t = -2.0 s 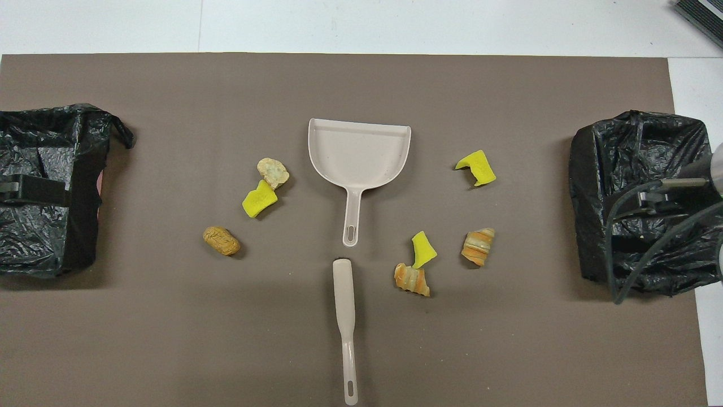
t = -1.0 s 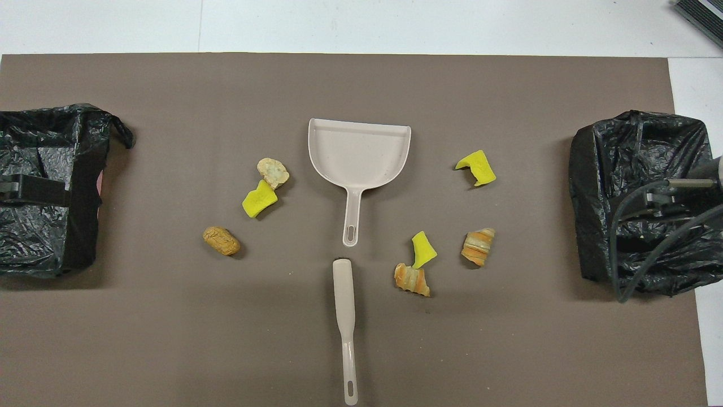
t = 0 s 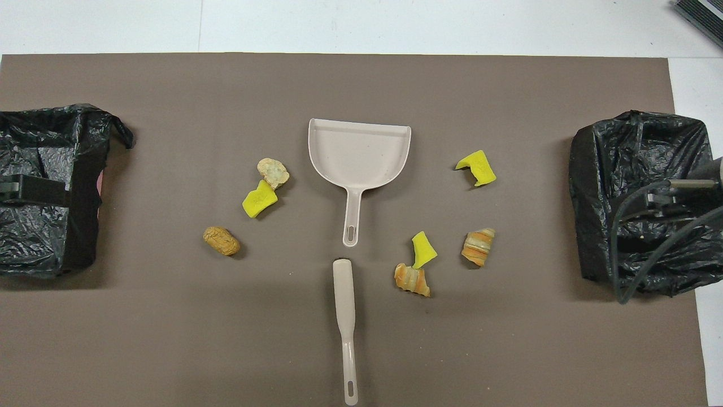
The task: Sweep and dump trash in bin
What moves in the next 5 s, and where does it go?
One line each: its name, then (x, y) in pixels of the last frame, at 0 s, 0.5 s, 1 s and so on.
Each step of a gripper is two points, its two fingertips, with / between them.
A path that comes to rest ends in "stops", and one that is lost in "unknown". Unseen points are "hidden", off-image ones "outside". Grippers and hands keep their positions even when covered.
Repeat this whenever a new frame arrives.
beige dustpan: (358, 161) (358, 161) (358, 161) (358, 161) (358, 161) (358, 161) (358, 161) (360, 160) (369, 150) (384, 130) (381, 146)
beige hand brush: (346, 326) (346, 326) (346, 326) (346, 326) (346, 326) (346, 326) (346, 326) (346, 326) (343, 326) (338, 327) (282, 308)
robot's left gripper: (63, 198)/outside (66, 198)/outside (102, 202)/(35, 200) (186, 241)/(121, 238) (299, 295)/(243, 292) (364, 351)/(318, 352) (374, 355)/(330, 356) (369, 357)/(328, 358) (362, 357)/(339, 358) (349, 359)/(337, 360) (299, 344)/(286, 347)
robot's right gripper: (675, 223)/(612, 220) (675, 224)/(613, 220) (667, 218)/(606, 215) (622, 203)/(565, 203) (524, 186)/(475, 185) (435, 196)/(391, 190) (382, 202)/(342, 194) (365, 209)/(339, 204) (364, 205)/(349, 204) (409, 176)/(394, 180) (434, 179)/(422, 188)

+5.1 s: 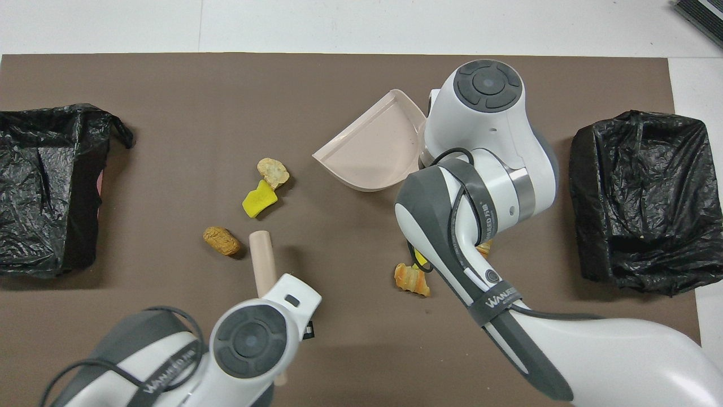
beige dustpan: (380, 150) (374, 189) (375, 199) (369, 200) (362, 201) stops
beige hand brush: (269, 303) (186, 268) (207, 260) (255, 234) (292, 225) (318, 238) (304, 223) (259, 180) (270, 189) (304, 225) (302, 235)
pale bread piece: (272, 172) (272, 172) (275, 170) (284, 164) (297, 159) (305, 164) (305, 166) (305, 166) (310, 165) (338, 191) (372, 191)
yellow sponge chunk: (260, 199) (260, 199) (268, 196) (290, 188) (312, 185) (323, 189) (323, 191) (321, 187) (321, 187) (340, 209) (376, 215)
brown oblong nugget: (221, 241) (221, 241) (238, 237) (281, 226) (305, 222) (352, 236) (351, 237) (349, 239) (348, 240) (348, 240) (354, 238)
robot's left gripper: (283, 334)/(270, 337) (205, 293)/(192, 298) (225, 285)/(214, 289) (269, 261)/(258, 263) (301, 253)/(290, 254) (335, 269)/(324, 268) (309, 261)/(297, 260) (251, 210)/(239, 207) (263, 214)/(252, 209) (300, 259)/(289, 254) (312, 253)/(301, 250)
robot's right gripper: (432, 182)/(421, 192) (430, 199)/(424, 212) (432, 189)/(432, 203) (424, 187)/(424, 201) (415, 187)/(415, 201) stops

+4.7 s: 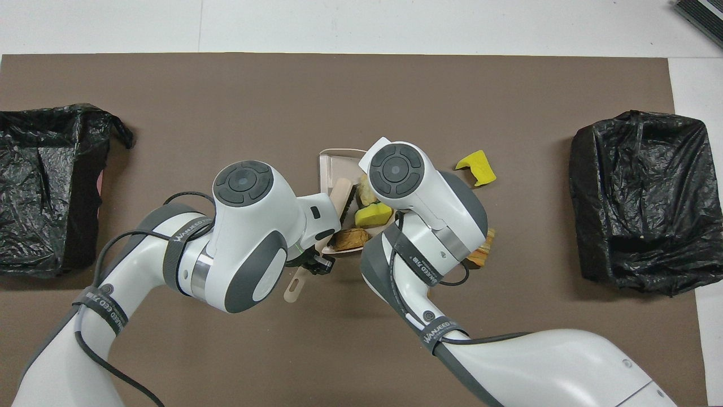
beige dustpan: (360, 201) (366, 199) (382, 193) (453, 179) (562, 179) (673, 172) (714, 163) hidden hidden (698, 150) (620, 149)
beige hand brush: (321, 236) (286, 234) (259, 247) (288, 313) (307, 333) (315, 328) (315, 317) stops
pale bread piece: (366, 191) (377, 191) (398, 186) (471, 168) (576, 166) (688, 156) (692, 157) (654, 174) (628, 185) (628, 185) hidden
yellow sponge chunk: (373, 215) (378, 215) (393, 211) (468, 200) (577, 200) (687, 190) (707, 181) (700, 168) (689, 159) (677, 161) hidden
brown oblong nugget: (349, 239) (358, 237) (375, 231) (448, 222) (557, 226) (665, 218) (694, 208) (656, 217) (629, 223) stops
robot's left gripper: (316, 267)/(305, 263) (301, 246)/(289, 244) (261, 286)/(246, 285) (296, 367)/(281, 366) (312, 372)/(299, 371) (328, 362)/(316, 363) (324, 349)/(312, 350) (323, 346)/(311, 347) (330, 326)/(287, 330) (292, 271)/(243, 277) (204, 238)/(151, 237)
robot's right gripper: (415, 188)/(416, 202) (416, 188)/(416, 202) (437, 183)/(437, 198) (516, 164)/(517, 180) (621, 155)/(624, 171) outside outside outside outside outside (699, 148)/(697, 165)

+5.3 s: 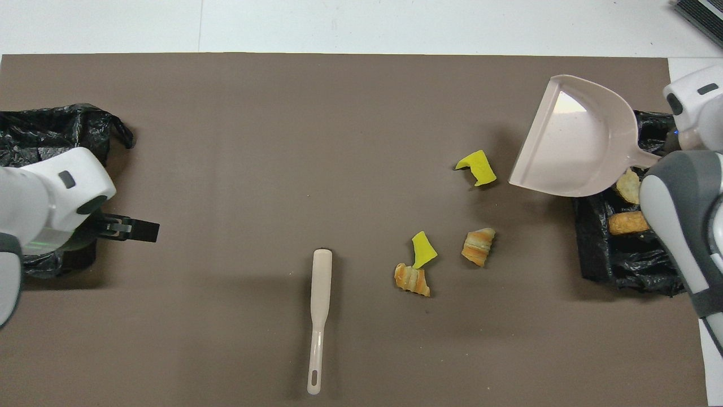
beige dustpan: (583, 139) (507, 126) (437, 139) (379, 148) (349, 146) stops
beige hand brush: (319, 315) (319, 315) (319, 315) (319, 315) (319, 315) (319, 315) (319, 315) (320, 315) (323, 314) (332, 310) (392, 308)
robot's left gripper: (148, 231)/(93, 224) (83, 218)/(16, 210) (71, 198)/(3, 190) (70, 198)/(2, 190) (71, 196)/(3, 189) (111, 155)/(50, 149) (216, 143)/(163, 135) (312, 160)/(266, 154) (358, 181)/(315, 177) (366, 203)/(326, 200) (351, 201)/(337, 200)
robot's right gripper: (651, 156)/(645, 172) (552, 173)/(539, 183) (460, 195)/(445, 198) (376, 199)/(362, 198) (356, 190)/(329, 188) (338, 229)/(294, 225) (337, 307)/(294, 306) (337, 344)/(299, 342) (326, 350)/(312, 348) (324, 344)/(311, 342) (389, 351)/(376, 348)

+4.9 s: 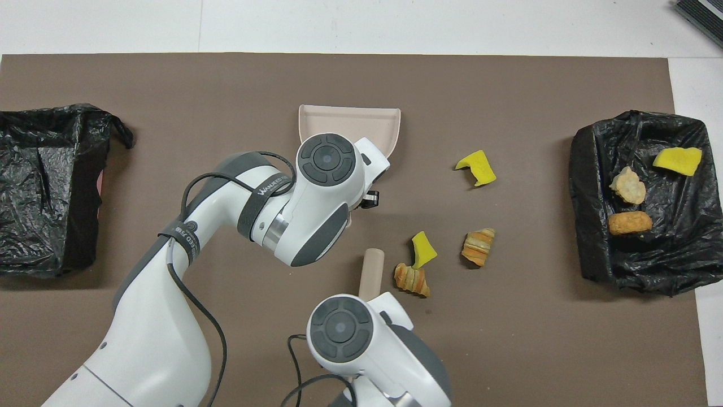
beige dustpan: (349, 147) (343, 134) (309, 182) (313, 256) (326, 268) (332, 269) stops
beige hand brush: (366, 317) (475, 279) (522, 223) (519, 201) (471, 214) (413, 238) (396, 248) (500, 223) (533, 246) (494, 273) (432, 276)
L-shaped yellow sponge piece: (478, 167) (478, 167) (478, 167) (478, 167) (427, 189) (365, 223) (332, 240) stops
small yellow sponge wedge: (423, 249) (423, 249) (423, 249) (423, 249) (423, 249) (413, 254) (408, 261) (408, 261) (408, 261) (406, 262) (390, 268)
striped croissant piece: (478, 246) hidden (478, 246) (478, 246) hidden hidden hidden (478, 246) (478, 246) (470, 247) (412, 253)
robot's left gripper: (354, 203)/(337, 202) (318, 195)/(304, 189) (237, 221)/(228, 207) (240, 287)/(236, 272) (265, 296)/(261, 282) stops
robot's right gripper: (364, 355)/(352, 352) (476, 315)/(462, 312) (533, 258)/(520, 259) (534, 222)/(523, 226) (495, 230)/(486, 236) (438, 255)/(430, 262) (419, 275)/(410, 283) (523, 246)/(513, 251) (550, 278)/(539, 280) (500, 302)/(488, 302) (437, 308)/(425, 308)

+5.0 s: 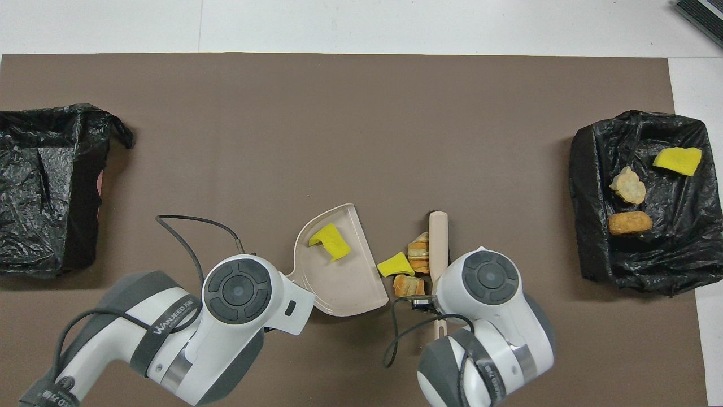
beige dustpan: (332, 269) (332, 268) (328, 255) (328, 254) (326, 252) (322, 243) (287, 211) (203, 185) (58, 182) (1, 231) hidden
beige hand brush: (439, 276) (369, 272) (387, 269) (420, 265) (390, 273) (407, 250) (389, 267) (343, 311) (345, 331) stops
L-shaped yellow sponge piece: (330, 241) (318, 242) (313, 228) (312, 227) (310, 225) (302, 218) (263, 192) (172, 168) (24, 163) hidden hidden
small yellow sponge wedge: (395, 266) (341, 288) (341, 285) (341, 284) (339, 281) (335, 270) (308, 239) (233, 209) (88, 205) hidden (8, 228)
striped croissant piece: (420, 253) (342, 255) (326, 251) (325, 250) (324, 247) (319, 238) (285, 208) (203, 183) (59, 176) hidden (19, 193)
ridged croissant piece: (409, 288) hidden hidden (382, 259) (360, 264) (350, 255) (321, 217) (244, 184) (105, 176) hidden (43, 214)
robot's left gripper: (268, 297)/(263, 283) (269, 298)/(263, 284) (274, 300)/(266, 287) (274, 300)/(266, 287) (274, 299)/(266, 287) (273, 293)/(264, 282) (248, 273)/(235, 264) (166, 261)/(149, 254) outside outside outside
robot's right gripper: (444, 307)/(433, 307) (365, 308)/(353, 309) (399, 302)/(387, 303) (435, 295)/(423, 298) (398, 308)/(388, 314) (425, 275)/(414, 280) (406, 296)/(393, 299) (352, 349)/(340, 350) (354, 361)/(338, 362) (400, 330)/(351, 334) (504, 253)/(451, 264)

